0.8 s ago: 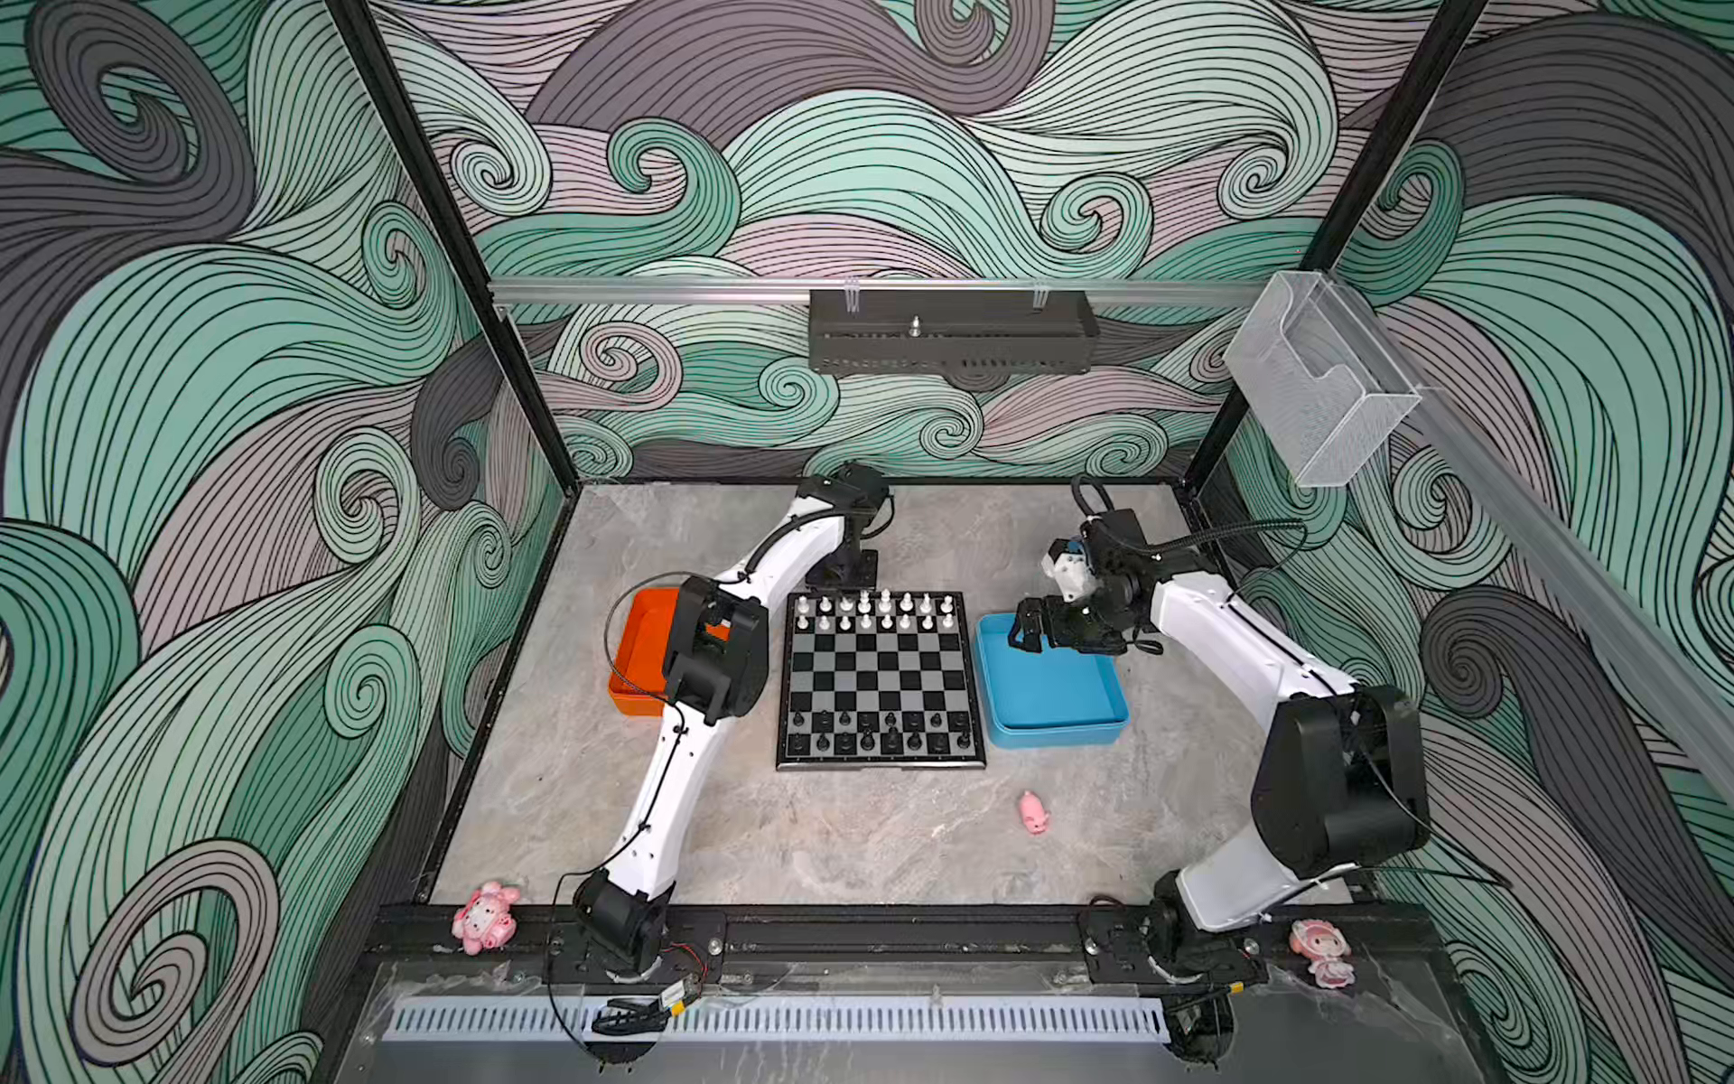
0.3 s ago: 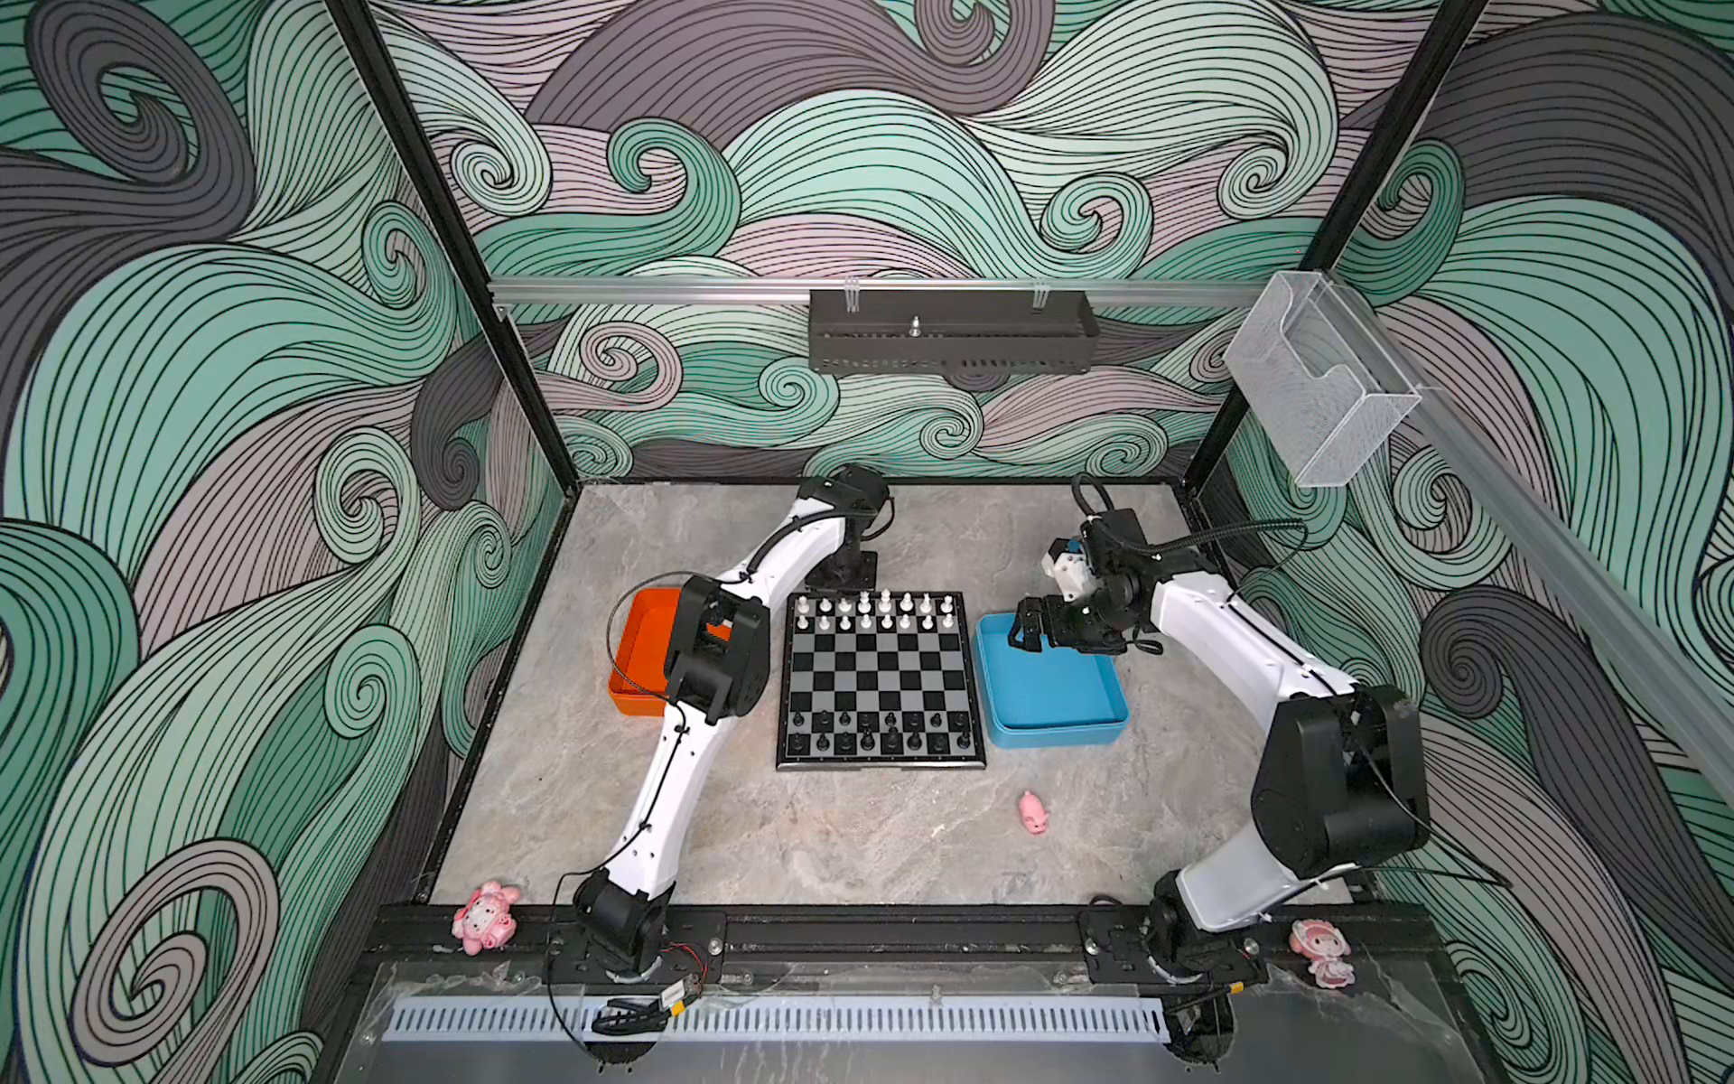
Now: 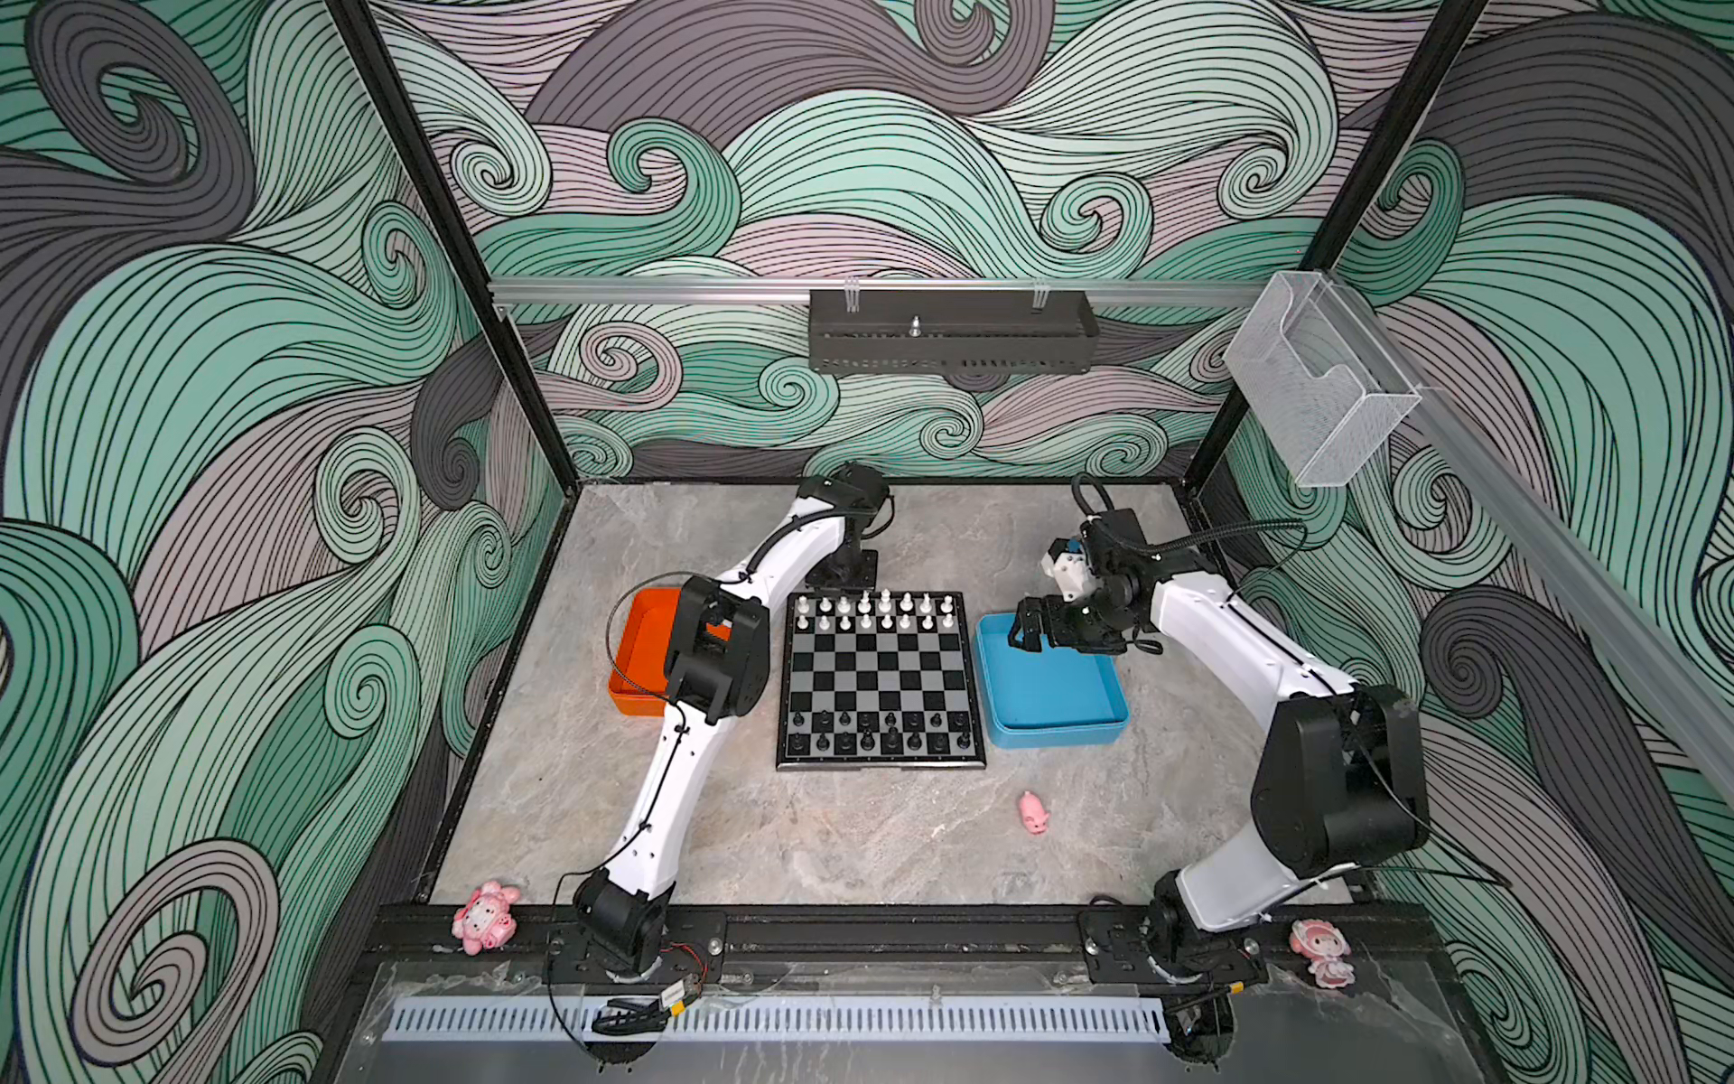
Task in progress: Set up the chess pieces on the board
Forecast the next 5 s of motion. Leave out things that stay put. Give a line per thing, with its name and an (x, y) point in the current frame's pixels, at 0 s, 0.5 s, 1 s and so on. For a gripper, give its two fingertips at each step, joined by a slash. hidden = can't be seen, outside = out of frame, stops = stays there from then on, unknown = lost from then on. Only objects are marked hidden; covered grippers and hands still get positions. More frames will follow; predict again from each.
robot's left gripper: (840, 598)/(854, 599) (844, 599)/(853, 599) (840, 598)/(857, 599) (827, 579)/(852, 581) (741, 548)/(799, 547) (624, 563)/(687, 545) (616, 582)/(685, 575) (625, 624)/(692, 617) (620, 632)/(685, 621) (635, 625)/(698, 618) (636, 623)/(699, 617)
robot's right gripper: (1011, 640)/(1070, 643) (1011, 641)/(1070, 644) (1011, 641)/(1070, 644) (1011, 641)/(1070, 643) (1023, 627)/(1084, 630) (1063, 580)/(1128, 590) (1080, 593)/(1147, 602) (1085, 613)/(1152, 616) (1069, 631)/(1131, 631) (1064, 626)/(1125, 623) (1061, 626)/(1121, 621)

